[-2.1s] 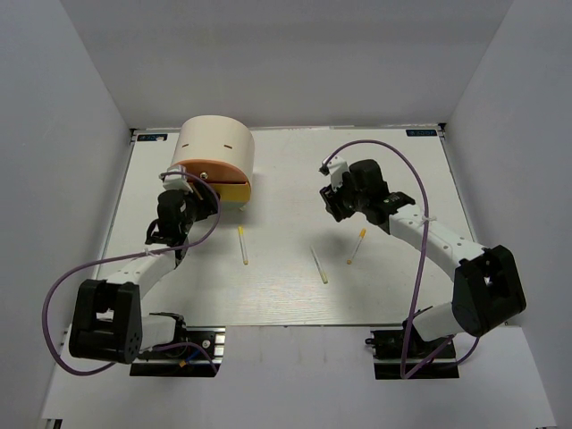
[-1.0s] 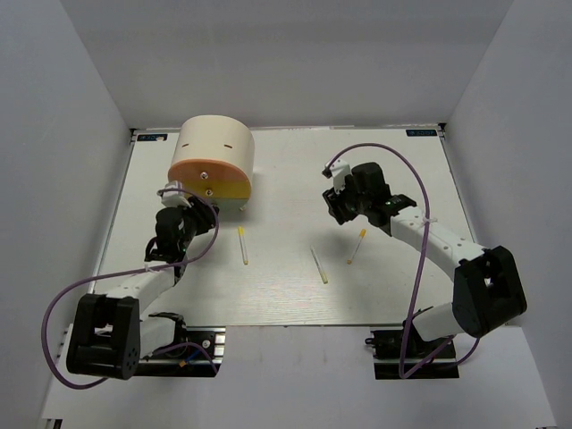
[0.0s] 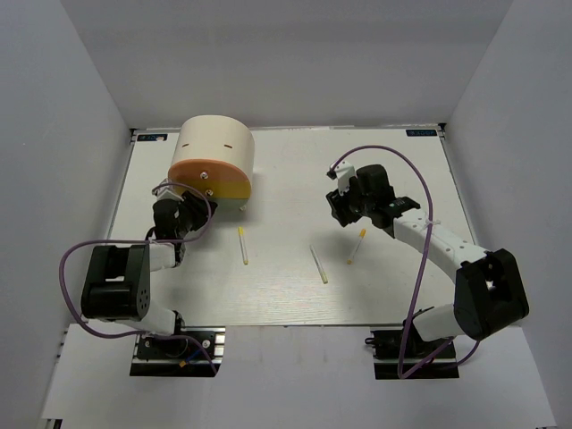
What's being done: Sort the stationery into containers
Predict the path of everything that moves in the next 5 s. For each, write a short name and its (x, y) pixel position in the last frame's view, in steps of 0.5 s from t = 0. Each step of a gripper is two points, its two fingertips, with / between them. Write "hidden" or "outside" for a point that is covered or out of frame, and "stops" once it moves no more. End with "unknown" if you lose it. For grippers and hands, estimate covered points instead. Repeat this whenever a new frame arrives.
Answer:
white marker with pale yellow cap: (319, 265) (319, 265) (319, 265) (319, 265) (319, 265) (319, 265) (319, 264) (321, 261) (283, 223) (233, 206) (218, 205)
robot's left gripper: (208, 209)/(215, 203) (210, 207)/(216, 203) (213, 206)/(217, 203) (213, 216)/(217, 213) (205, 230)/(220, 219) (191, 224)/(213, 215) (188, 231)/(211, 223) (187, 232)/(212, 224) (187, 232)/(209, 222) (196, 242)/(214, 230) (201, 245)/(219, 236)
robot's right gripper: (333, 214)/(345, 205) (334, 214)/(346, 204) (334, 213)/(346, 204) (332, 215)/(347, 203) (325, 224)/(340, 209) (324, 245)/(331, 238) (313, 263)/(322, 255) (316, 258)/(318, 257) (281, 210)/(281, 208) (226, 195)/(226, 193) (217, 209)/(217, 207)

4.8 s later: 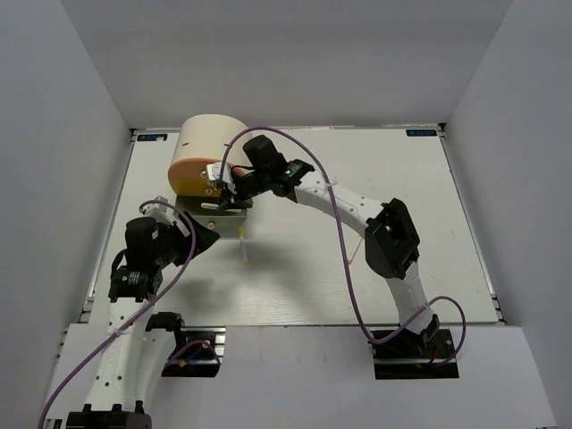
white marker with bright yellow cap: (243, 245) (243, 245) (243, 245) (243, 245) hidden hidden hidden (274, 269) (259, 234) (240, 209) (231, 213)
robot's left gripper: (199, 245)/(217, 235) (206, 245)/(223, 236) (218, 246)/(234, 240) (233, 246)/(252, 244) (239, 249)/(253, 247) (237, 253)/(247, 252) (243, 252)/(247, 251) (262, 279)/(264, 280) (268, 235)/(270, 235) (241, 214)/(242, 211) (235, 210)/(236, 207)
robot's right gripper: (218, 208)/(218, 205) (219, 215)/(217, 205) (252, 181)/(252, 177) (317, 197)/(324, 188) (331, 195)/(340, 187) (336, 198)/(344, 190) (337, 201)/(346, 193) (337, 204)/(346, 196) (337, 209)/(346, 201) stops

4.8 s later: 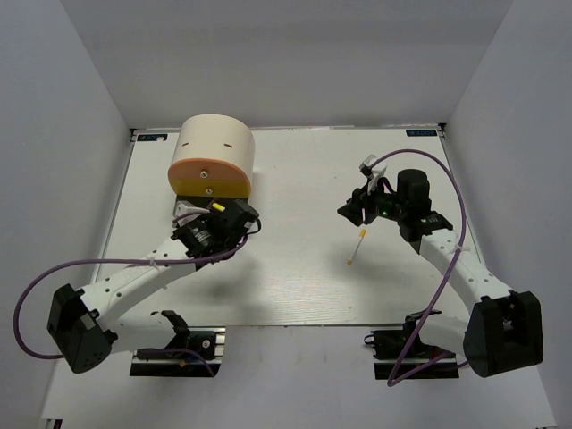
white marker with bright yellow cap: (231, 213) hidden hidden hidden (215, 213) stops
white marker with orange cap: (357, 246) (357, 246) (357, 246) (357, 246) (357, 246) (358, 245) (353, 240) (310, 212) (252, 189) (225, 201) (219, 212)
robot's left gripper: (237, 218)/(237, 215) (230, 206)/(230, 203) (226, 210)/(227, 197) (225, 203)/(232, 181) (206, 228)/(227, 215) (205, 242)/(228, 230) (201, 253)/(222, 240) (204, 273)/(222, 257) (204, 276)/(221, 259) (205, 277)/(221, 260) (207, 272)/(222, 256)
robot's right gripper: (338, 209)/(346, 202) (341, 212)/(349, 204) (341, 216)/(354, 204) (353, 225)/(359, 222) (359, 241)/(372, 240) (355, 244)/(369, 243) (357, 240)/(358, 240) (307, 181)/(307, 181) (241, 196)/(241, 195) (219, 199)/(218, 198) (220, 206)/(218, 193)

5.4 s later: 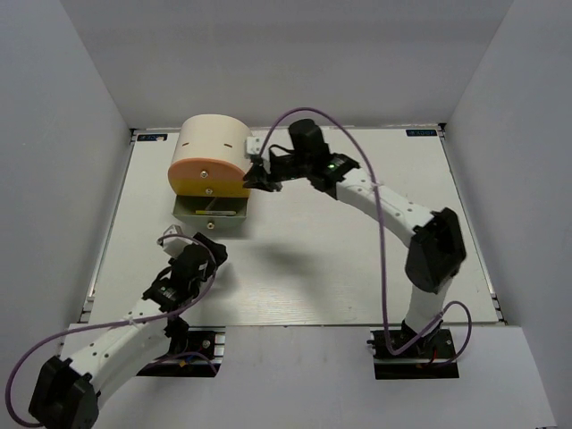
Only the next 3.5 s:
robot's left gripper: (206, 260)/(222, 246) (208, 246)/(226, 232) (210, 234)/(226, 220) (209, 224)/(223, 210) (214, 221)/(223, 207) (216, 218)/(224, 203) (218, 221)/(228, 203) (211, 238)/(229, 225)
robot's right gripper: (243, 185)/(243, 180) (311, 195)/(314, 187) (331, 200)/(335, 194) (337, 204)/(340, 198) (339, 206)/(343, 200) (340, 207)/(344, 202) (341, 210)/(346, 202) (342, 217)/(359, 202)

